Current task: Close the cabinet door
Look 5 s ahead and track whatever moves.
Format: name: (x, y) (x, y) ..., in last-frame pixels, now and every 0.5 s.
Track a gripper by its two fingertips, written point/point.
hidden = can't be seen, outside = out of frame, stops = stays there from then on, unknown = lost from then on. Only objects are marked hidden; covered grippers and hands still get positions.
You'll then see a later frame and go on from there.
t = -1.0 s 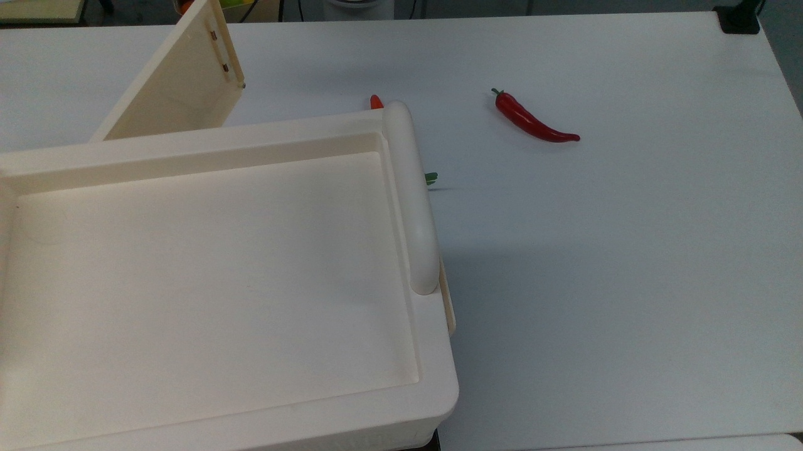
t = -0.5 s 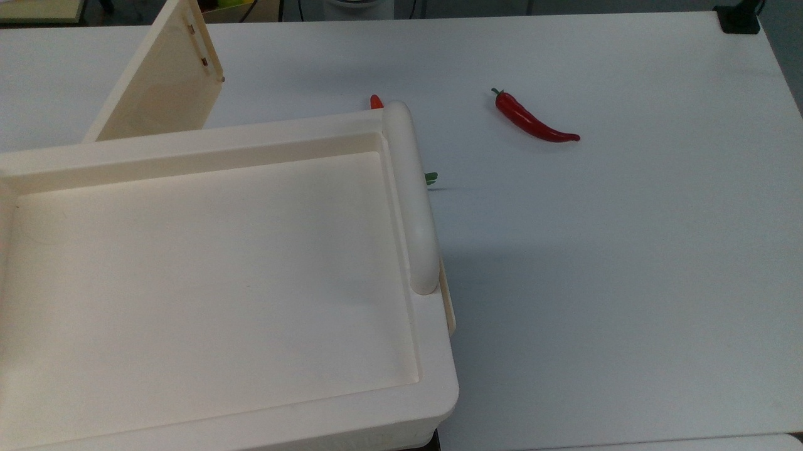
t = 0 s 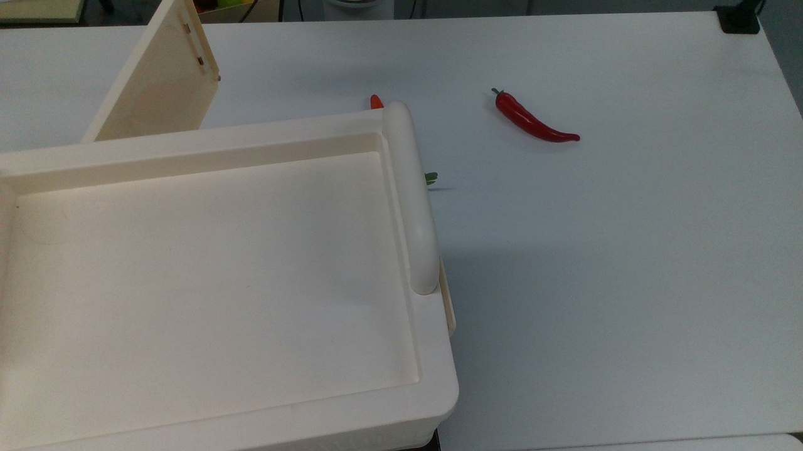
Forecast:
cream cabinet door: (151, 99) (148, 99) (159, 102) (186, 109) (213, 125) (235, 152) hidden hidden hidden hidden hidden
gripper: outside outside (198, 4)/(198, 4) (184, 62)/(185, 62) (249, 106)/(250, 105) (289, 147)/(290, 147) (299, 190)/(299, 190) (303, 199)/(304, 199) (305, 189)/(307, 189) (270, 96)/(282, 96) (244, 43)/(298, 52)

